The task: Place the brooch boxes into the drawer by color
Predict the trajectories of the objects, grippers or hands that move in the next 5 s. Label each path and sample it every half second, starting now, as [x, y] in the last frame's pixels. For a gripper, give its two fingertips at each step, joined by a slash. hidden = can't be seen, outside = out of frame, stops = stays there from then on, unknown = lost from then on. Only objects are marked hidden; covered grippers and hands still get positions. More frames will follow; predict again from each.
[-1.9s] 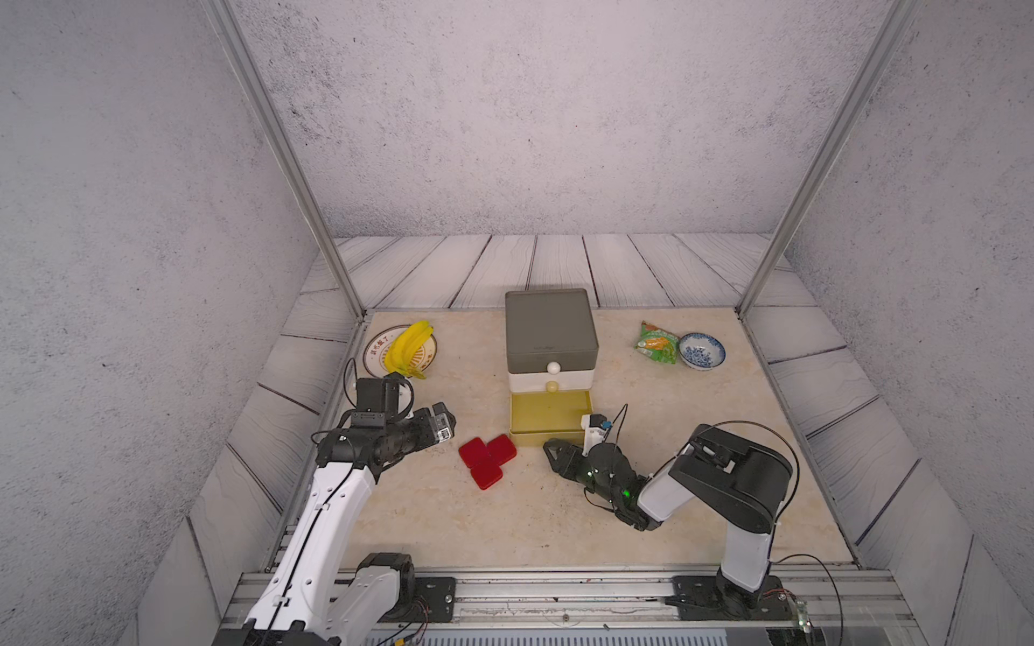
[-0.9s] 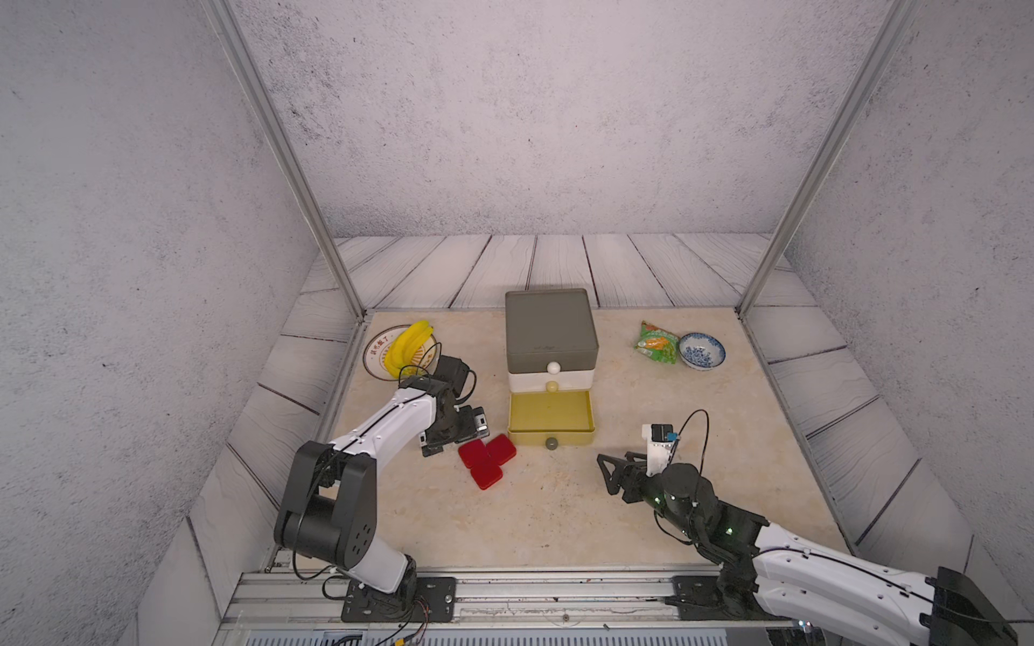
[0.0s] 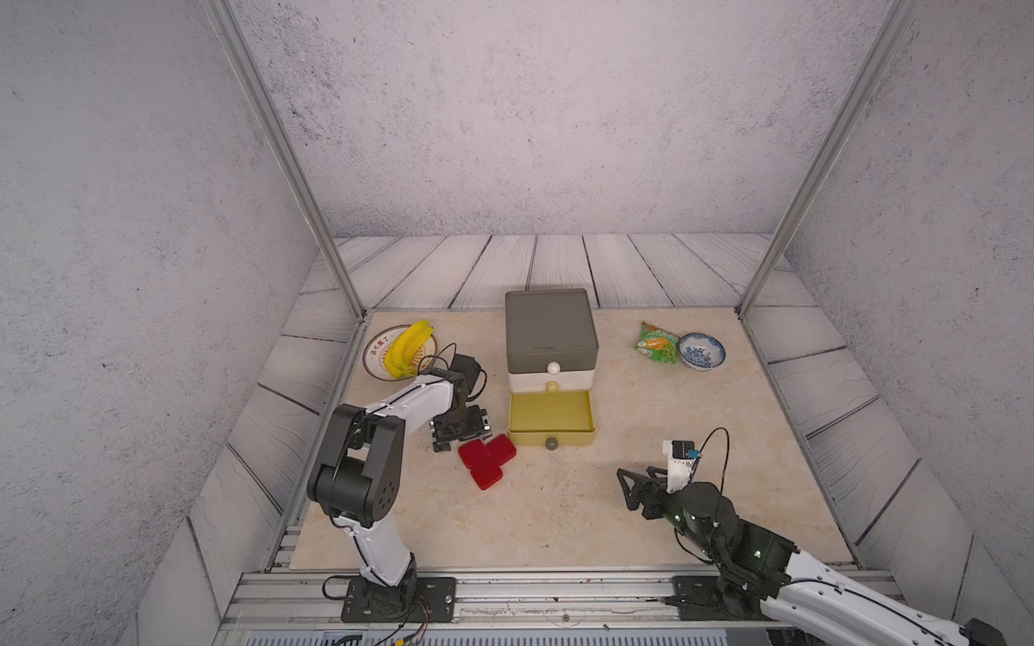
red brooch box: [473, 452] [472, 455] [467, 460] [468, 431] [473, 419] [477, 412] [479, 408] [482, 408] [514, 414] [550, 415] [539, 412]
robot's left gripper: [451, 448]/[484, 438] [453, 452]/[483, 443] [455, 457]/[479, 450] [451, 422]/[477, 414] [461, 411]/[487, 403] [466, 401]/[491, 393] [466, 397]/[492, 388] [468, 396]/[493, 388] [441, 398]/[480, 384] [429, 428]/[469, 415] [428, 431]/[468, 418]
robot's right gripper: [618, 472]/[648, 470] [620, 474]/[650, 473] [620, 475]/[650, 473] [586, 459]/[618, 452] [505, 412]/[527, 405] [489, 412]/[508, 406] [481, 406]/[498, 402] [480, 400]/[487, 399] [523, 413]/[530, 413] [549, 417]/[558, 418] [536, 412]/[544, 413]

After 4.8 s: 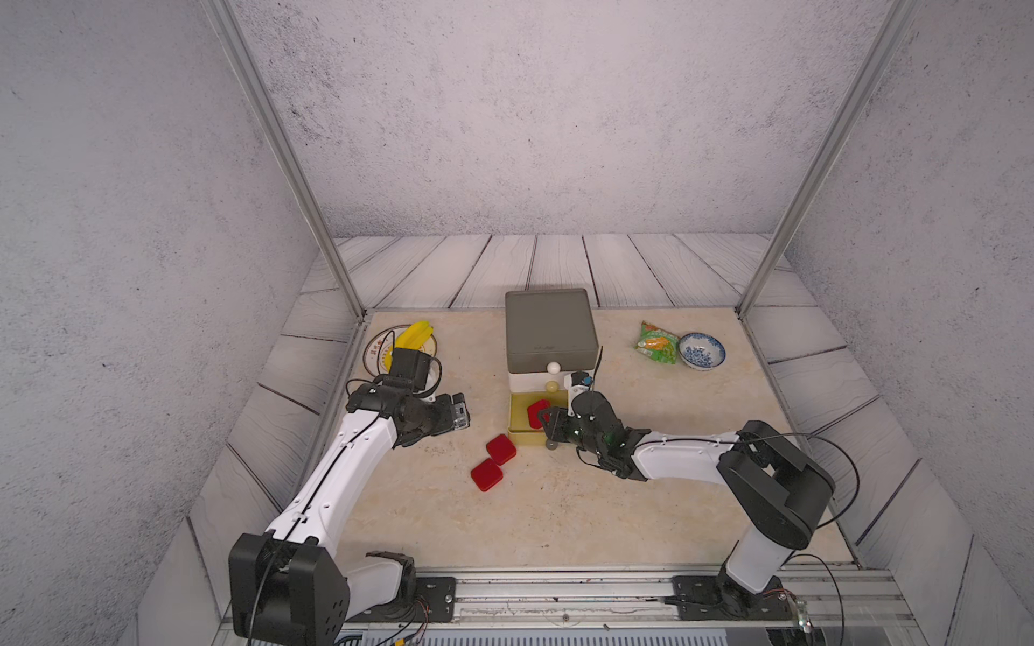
robot's left gripper: [429, 431]/[468, 418] [428, 434]/[468, 421] [428, 436]/[468, 423] [428, 443]/[468, 430] [426, 445]/[467, 431] [440, 470]/[482, 460] [461, 470]/[503, 467] [467, 474]/[507, 473] [469, 472]/[504, 473] stops
robot's right gripper: [539, 414]/[547, 415] [533, 410]/[541, 411] [524, 404]/[541, 409] [535, 406]/[544, 407] [531, 404]/[532, 404] [550, 420]/[569, 418] [585, 436]/[610, 433] [596, 436]/[624, 433] stops

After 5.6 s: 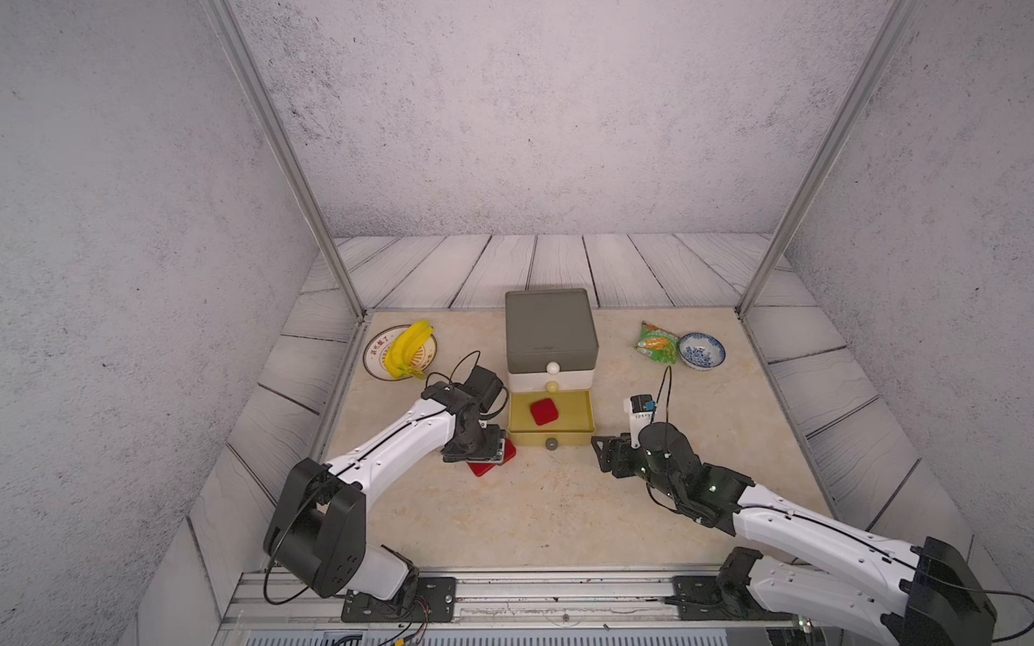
red brooch box: [481, 462] [496, 445] [516, 439] [530, 438] [537, 439] [541, 437] [553, 431] [566, 424] [578, 418] stops
robot's left gripper: [466, 457]/[499, 458] [479, 436]/[511, 441] [502, 435]/[530, 459] [509, 426]/[536, 454] [514, 428]/[540, 457] [515, 425]/[541, 453] [505, 417]/[542, 452] [447, 413]/[491, 420] [444, 431]/[487, 428] [449, 448]/[490, 441] [452, 453]/[492, 443]
robot's right gripper: [592, 439]/[621, 436] [564, 436]/[589, 430] [548, 404]/[563, 402] [543, 428]/[555, 429] [527, 428]/[537, 430] [521, 441]/[527, 441] [526, 437]/[532, 438] [565, 421]/[573, 421] [573, 418]/[581, 418] [570, 418]/[578, 419] [568, 407]/[589, 408]

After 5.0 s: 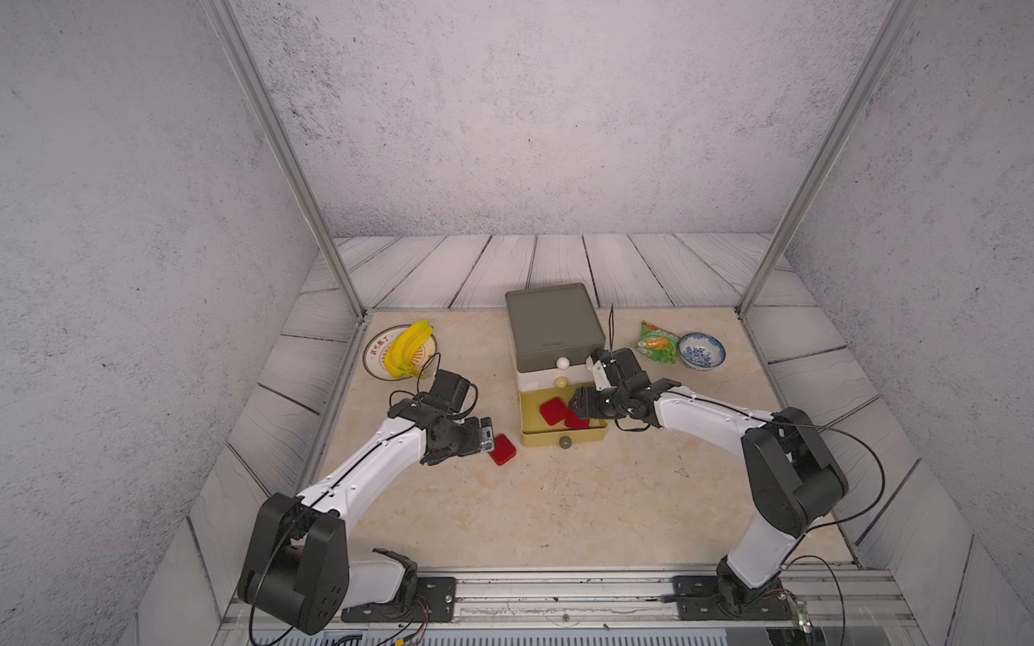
red brooch box: [501, 449] [501, 449] [501, 449] [501, 449] [501, 449] [500, 450] [497, 453] [495, 455] [491, 441] [503, 412] [504, 413]
robot's left gripper: [452, 452]/[493, 442] [457, 458]/[496, 446] [466, 455]/[505, 445] [473, 446]/[512, 442] [476, 444]/[514, 438] [482, 444]/[515, 439] [483, 445]/[512, 442] [483, 448]/[506, 446] [479, 431]/[503, 428] [491, 402]/[515, 397] [493, 402]/[517, 397]
robot's right gripper: [569, 405]/[590, 406] [589, 403]/[594, 403] [598, 410]/[610, 409] [609, 420]/[623, 419] [612, 425]/[626, 424] [612, 428]/[627, 427] [612, 430]/[627, 429] [612, 430]/[626, 429] [595, 434]/[607, 433] [552, 409]/[563, 408] [507, 419]/[522, 414]

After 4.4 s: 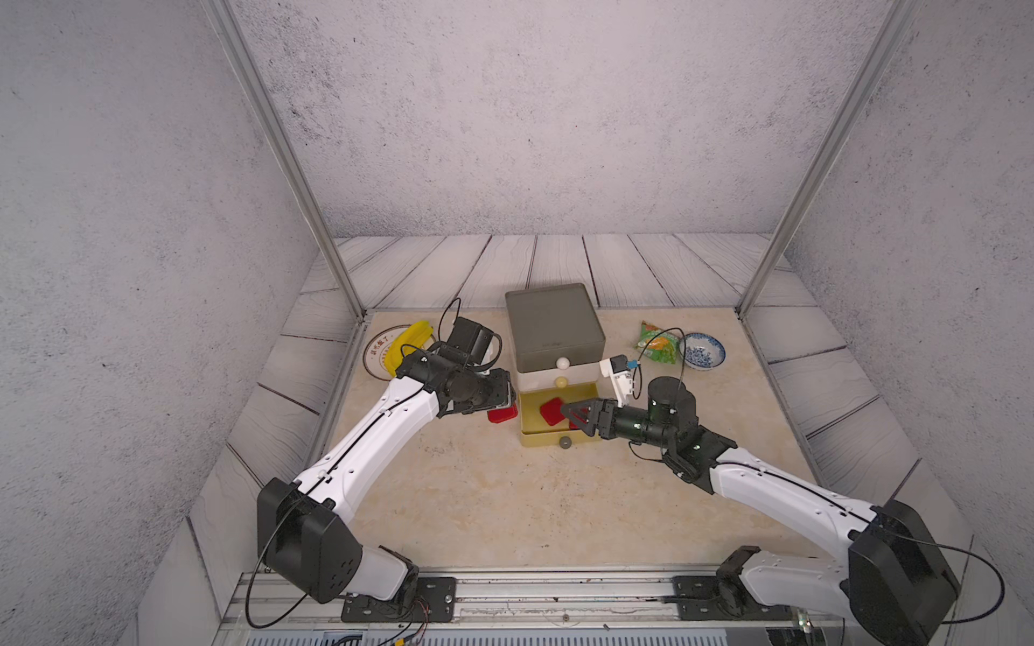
red brooch box: [502, 412] [504, 413] [503, 412] [517, 411] [559, 403] [545, 416] [542, 418] stops
robot's left gripper: [490, 401]/[514, 396] [493, 402]/[517, 397] [492, 401]/[517, 396] [476, 401]/[518, 393] [450, 406]/[493, 398] [447, 409]/[490, 401] [445, 409]/[488, 401] stops
robot's right gripper: [560, 410]/[571, 410] [511, 418]/[525, 413] [505, 411]/[513, 409] [519, 413]/[526, 412] [560, 412]/[568, 412] [542, 418]/[550, 418] [536, 415]/[552, 417] [542, 413]/[544, 413] [542, 418]/[543, 418] [541, 421]/[542, 420] [548, 410]/[559, 409]

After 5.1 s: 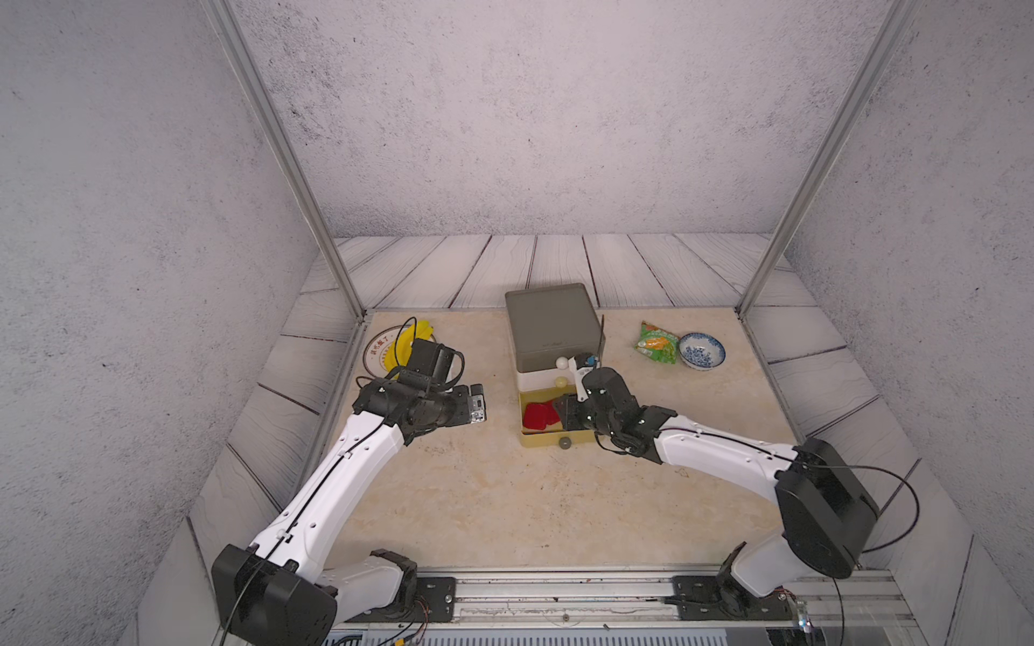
red brooch box: [554, 412] [554, 412] [554, 412] [554, 412] [554, 409] [554, 406] [553, 396] [551, 388] [551, 388] [551, 388] hidden
red brooch box: hidden hidden [582, 418] [582, 418] [580, 416] [578, 414] [577, 398] [575, 388] [575, 388] [575, 388] hidden
red brooch box: [535, 417] [535, 417] [535, 417] [535, 417] [535, 414] [535, 412] [535, 401] [533, 393] [533, 392] [533, 392] hidden
yellow drawer: [562, 415] [562, 415] [562, 415] [562, 415] [561, 413] [561, 410] [561, 398] [558, 388] stops
robot's left gripper: [440, 414]/[484, 406] [442, 411]/[485, 404] [438, 412]/[481, 405] [437, 411]/[480, 403] [435, 412]/[478, 403] [434, 415]/[476, 407] [431, 416]/[473, 408] [427, 416]/[471, 408] [425, 412]/[469, 406] stops
robot's right gripper: [553, 404]/[563, 403] [566, 421]/[567, 421] [571, 440]/[585, 438] [574, 454]/[594, 454] [557, 449]/[570, 450] [559, 437]/[568, 438] [560, 418]/[569, 419] [553, 407]/[565, 408] [578, 409]/[583, 410] [599, 405]/[599, 405] [592, 394]/[592, 394]

